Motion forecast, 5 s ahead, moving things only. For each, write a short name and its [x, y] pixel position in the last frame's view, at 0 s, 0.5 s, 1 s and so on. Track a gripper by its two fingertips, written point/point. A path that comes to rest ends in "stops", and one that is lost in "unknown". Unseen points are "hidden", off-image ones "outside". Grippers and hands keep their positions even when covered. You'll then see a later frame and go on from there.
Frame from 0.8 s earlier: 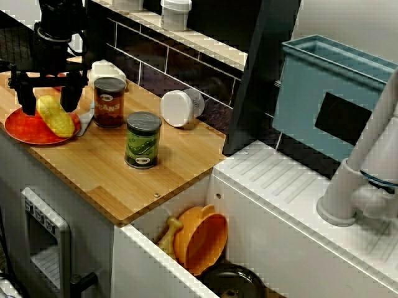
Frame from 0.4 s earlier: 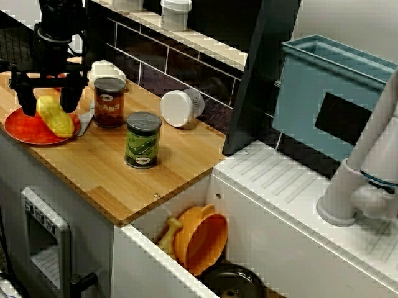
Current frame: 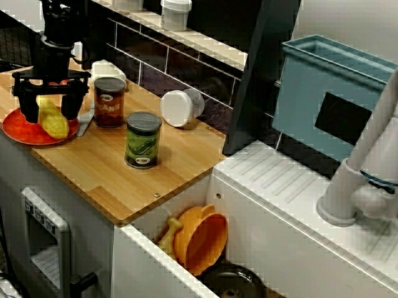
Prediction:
yellow toy corn cob: [52, 118] [54, 117] [57, 116] [50, 92] [35, 74] [16, 69] [4, 67] hidden [0, 87] [3, 87] [4, 88]
black robot gripper: [32, 122]/[69, 119] [35, 122]/[70, 119] [38, 122]/[71, 119] [31, 99]/[64, 97] [17, 81]/[51, 81] [5, 77]/[32, 78] [0, 79]/[13, 80] [0, 88]/[2, 90] [0, 92]/[9, 94] [0, 94]/[16, 94] [0, 94]/[18, 94]

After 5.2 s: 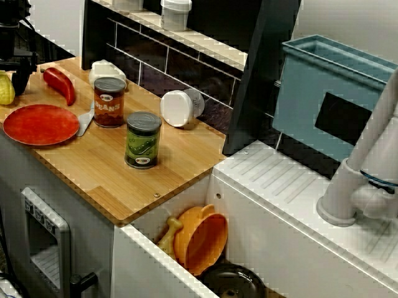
yellow toy corn cob: [4, 88] [4, 87] [7, 86] [8, 87] [10, 88] [12, 88] stops
black robot gripper: [0, 94]/[18, 94] [0, 91]/[21, 92] [0, 77]/[32, 79] [2, 77]/[37, 79] [14, 83]/[52, 86] [31, 81]/[69, 85] [32, 80]/[70, 85] [37, 83]/[75, 88] [50, 84]/[87, 89] [58, 93]/[94, 97] [67, 99]/[103, 104]

